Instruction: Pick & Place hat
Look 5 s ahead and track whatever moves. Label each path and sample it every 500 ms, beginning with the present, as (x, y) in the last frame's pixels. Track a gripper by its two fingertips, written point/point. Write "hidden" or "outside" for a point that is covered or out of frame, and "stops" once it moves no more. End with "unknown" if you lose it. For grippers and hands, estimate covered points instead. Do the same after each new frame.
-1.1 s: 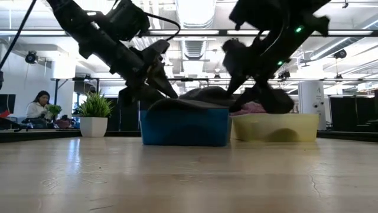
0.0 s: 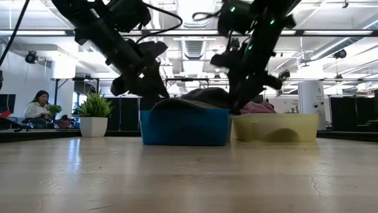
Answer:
dark grey cap: (191, 109) (177, 115) (172, 117) (174, 117) (175, 116) (177, 116) (179, 117) stops
blue plastic bin: (185, 127) (172, 127) (167, 127) (167, 127) (168, 127) (169, 127) stops
robot's left gripper: (162, 101)/(168, 97) (158, 111)/(164, 107) (159, 109)/(165, 105) (158, 94)/(164, 88) (167, 107)/(173, 103) (162, 84)/(168, 80) (165, 108)/(172, 106) (157, 38)/(161, 29) (124, 21)/(127, 9) (122, 15)/(117, 1) (104, 67)/(103, 53)
robot's right gripper: (231, 107)/(238, 109) (204, 113)/(210, 113) (190, 117)/(196, 118) (199, 95)/(204, 96) (210, 87)/(215, 88) (216, 44)/(222, 47) (237, 36)/(244, 40) (263, 7)/(268, 14) (284, 17)/(284, 18) (279, 17)/(279, 17) (247, 24)/(247, 24)

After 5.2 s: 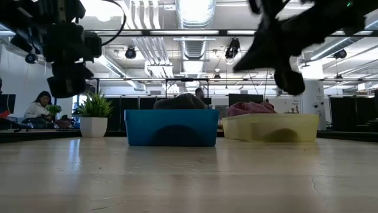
dark grey cap: (180, 117) (180, 117) (173, 119) stops
yellow plastic bin: (270, 127) (270, 127) (270, 127) (270, 127) (270, 127) (270, 127) (255, 127) (249, 127) (243, 127) stops
pink cap: (256, 119) (256, 119) (256, 119) (256, 119) (256, 119) (255, 119) (245, 119) (239, 119) (232, 119) (227, 119) (228, 119)
robot's left gripper: (91, 73)/(91, 58) (89, 98)/(91, 86) (95, 111)/(97, 101) (119, 83)/(120, 71) (119, 82)/(120, 70) (118, 82)/(120, 70) (104, 111)/(108, 103) (107, 121)/(113, 119) (122, 126)/(127, 125) (132, 112)/(137, 110) (129, 49)/(127, 36)
robot's right gripper: (233, 65)/(233, 65) (199, 115)/(199, 115) (194, 101)/(194, 101) (283, 95)/(283, 95) (314, 111)/(314, 111) (304, 123)/(304, 123) (285, 120)/(285, 120) (279, 123)/(280, 123) (256, 119)/(256, 119) (266, 93)/(266, 93) (274, 44)/(274, 44)

